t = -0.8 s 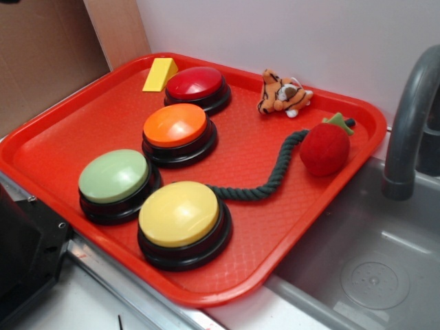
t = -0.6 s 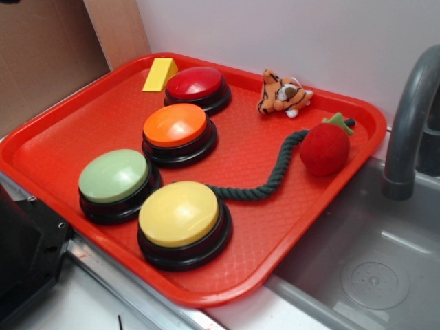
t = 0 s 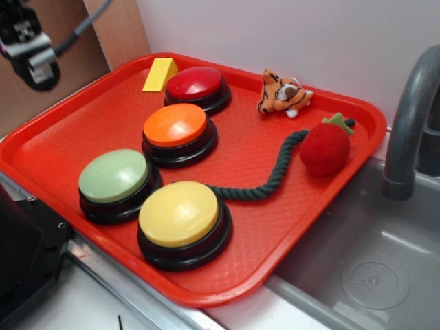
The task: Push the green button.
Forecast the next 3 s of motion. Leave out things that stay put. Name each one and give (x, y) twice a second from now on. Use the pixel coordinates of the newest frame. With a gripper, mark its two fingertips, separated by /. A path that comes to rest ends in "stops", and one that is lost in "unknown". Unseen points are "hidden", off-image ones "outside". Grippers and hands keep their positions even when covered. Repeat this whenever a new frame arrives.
robot's right gripper: (32, 59)/(54, 82) (88, 121)/(94, 158) (111, 156)/(113, 192) (135, 154)/(136, 192) (114, 142)/(116, 180) (104, 132)/(107, 170) (94, 118)/(99, 154)

